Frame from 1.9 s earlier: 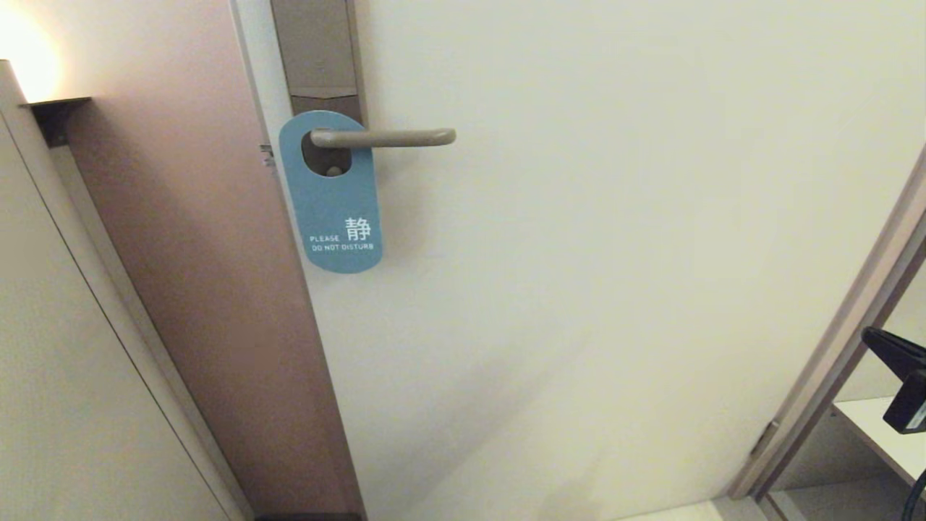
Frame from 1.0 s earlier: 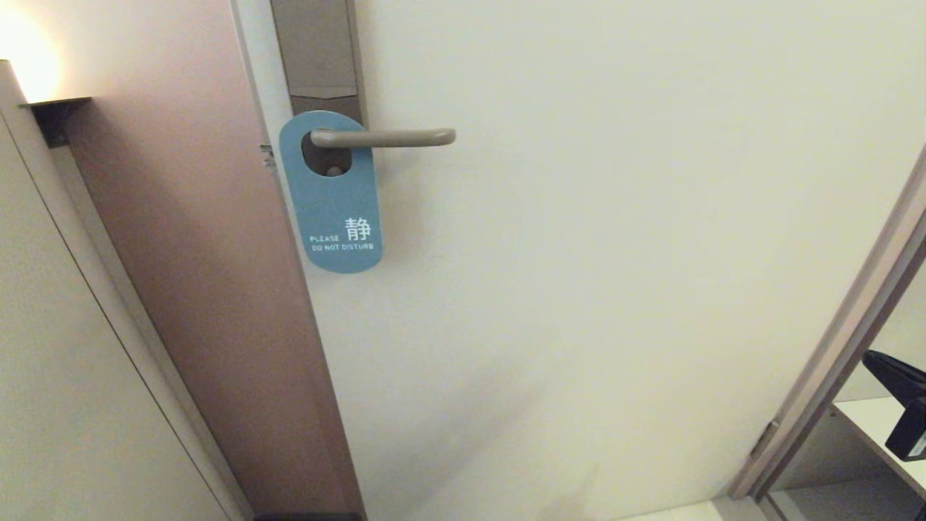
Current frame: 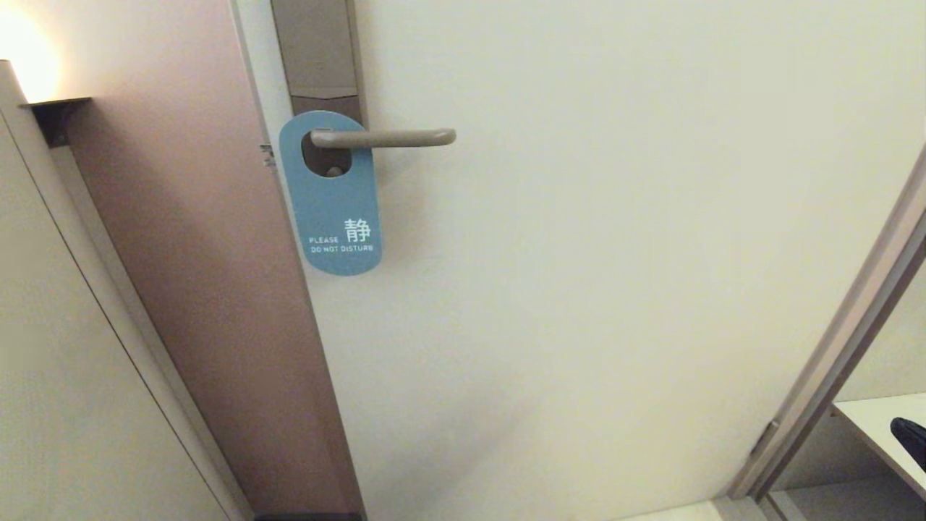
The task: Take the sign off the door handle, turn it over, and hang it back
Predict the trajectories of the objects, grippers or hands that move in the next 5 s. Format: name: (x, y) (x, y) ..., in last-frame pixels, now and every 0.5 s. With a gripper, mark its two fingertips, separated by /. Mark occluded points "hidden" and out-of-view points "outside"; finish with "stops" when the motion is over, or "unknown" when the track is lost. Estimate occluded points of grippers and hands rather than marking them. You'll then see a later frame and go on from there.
robot's right gripper: (897, 420)/(899, 420) outside outside outside outside stops

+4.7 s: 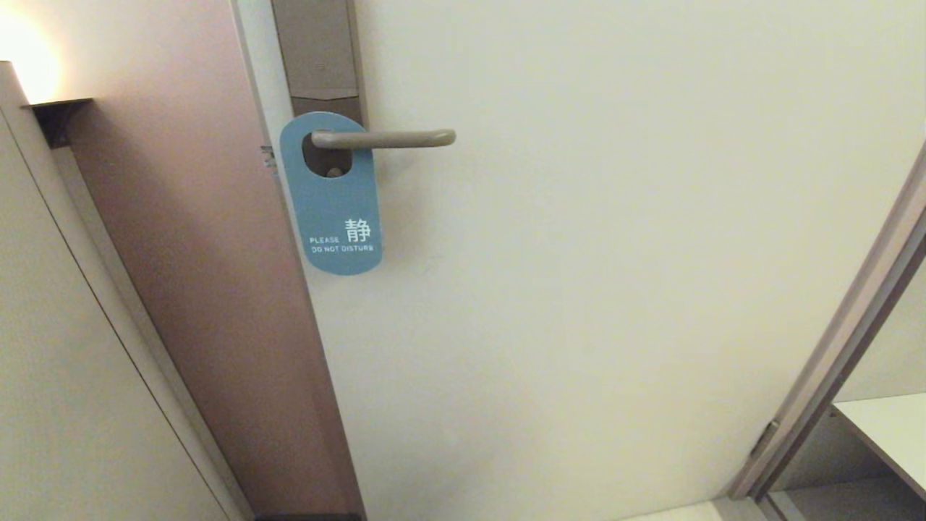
robot's left gripper: outside outside outside outside outside (37, 266)/(40, 266) (152, 244)/(153, 244) (225, 200)/(226, 200) (261, 224)/(262, 224) (257, 240)/(284, 240) (260, 248)/(298, 253)

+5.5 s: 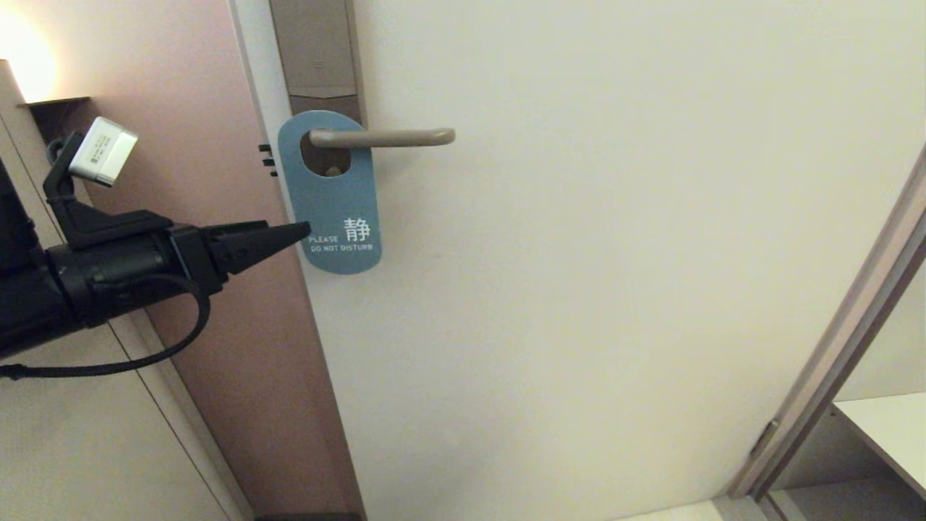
robot's left gripper: (262, 231)/(306, 235) (286, 215)/(326, 219) (297, 219)/(337, 224) (301, 221)/(341, 226) (300, 221)/(341, 226) (297, 221)/(338, 225) (291, 213)/(332, 218) (288, 208)/(329, 215) (288, 208)/(329, 216) (292, 192)/(334, 198) (315, 193)/(356, 197)

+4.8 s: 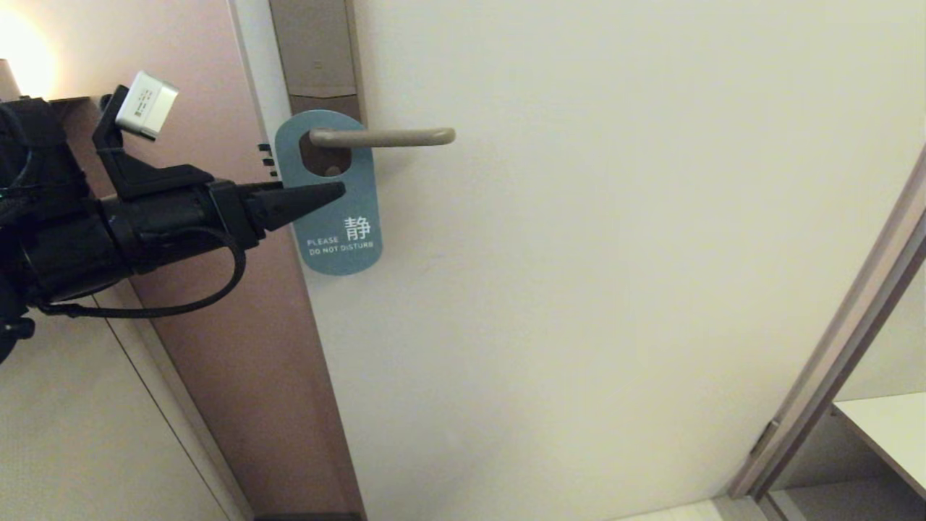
robot's left gripper: (302, 191)/(343, 196) (320, 194)/(361, 199) (323, 192)/(364, 196) (327, 186)/(368, 188) (329, 188)/(370, 192) (330, 188)/(371, 191) (333, 209)/(373, 213) (336, 216)/(376, 221) (339, 216)/(379, 221) (339, 224)/(378, 231) (350, 219)/(362, 221)

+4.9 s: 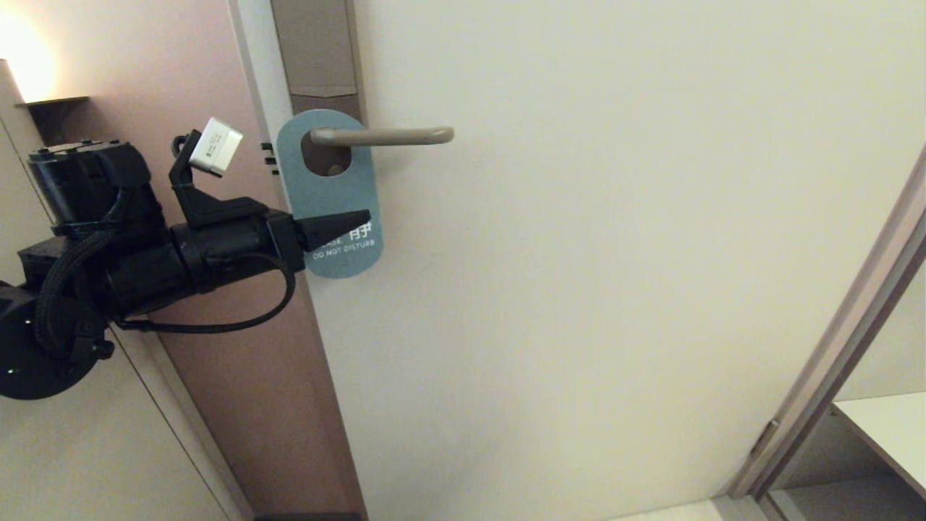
blue do-not-disturb sign: (330, 192) (335, 195) (345, 192) (353, 185) (365, 181) (381, 178) (383, 178) (392, 182) (395, 177) (399, 171) (411, 169)
robot's left gripper: (347, 219)/(366, 222) (355, 216)/(356, 217) (367, 211)/(368, 211) (373, 206)/(374, 207) (385, 197)/(387, 197) (402, 196)/(404, 196) (405, 196)/(407, 196) (409, 200)/(411, 200) (408, 197)/(409, 197) (411, 186)/(413, 186) (421, 189)/(423, 189)

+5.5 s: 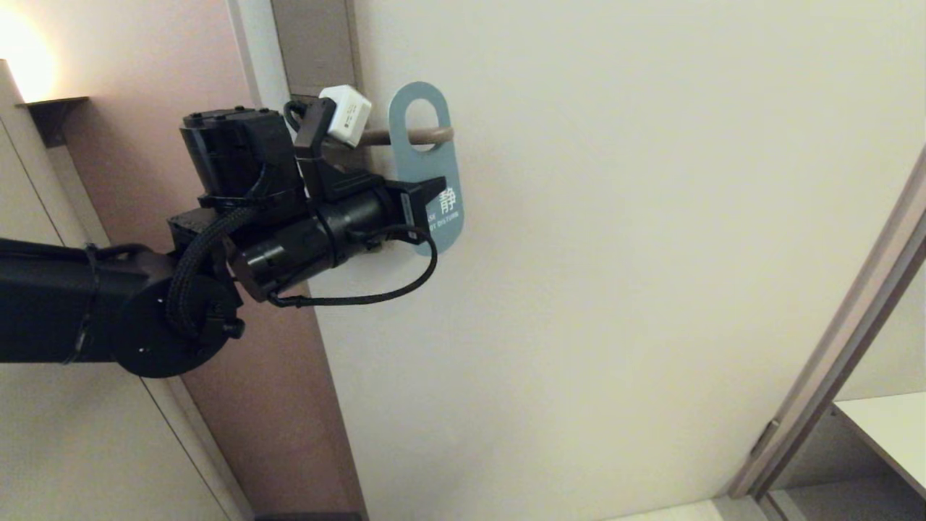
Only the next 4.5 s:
blue do-not-disturb sign: (425, 169) (448, 180) (454, 190) (462, 198) (490, 213) (529, 248) (543, 256) (555, 263) (557, 267) (571, 251)
robot's left gripper: (441, 188)/(443, 188) (460, 194)/(462, 195) (466, 210)/(468, 211) (481, 224)/(484, 225) (517, 263)/(519, 265) (546, 288)/(548, 290) (558, 291)/(560, 292) (566, 290)/(568, 291) (568, 294)/(569, 295) (581, 282)/(582, 283)

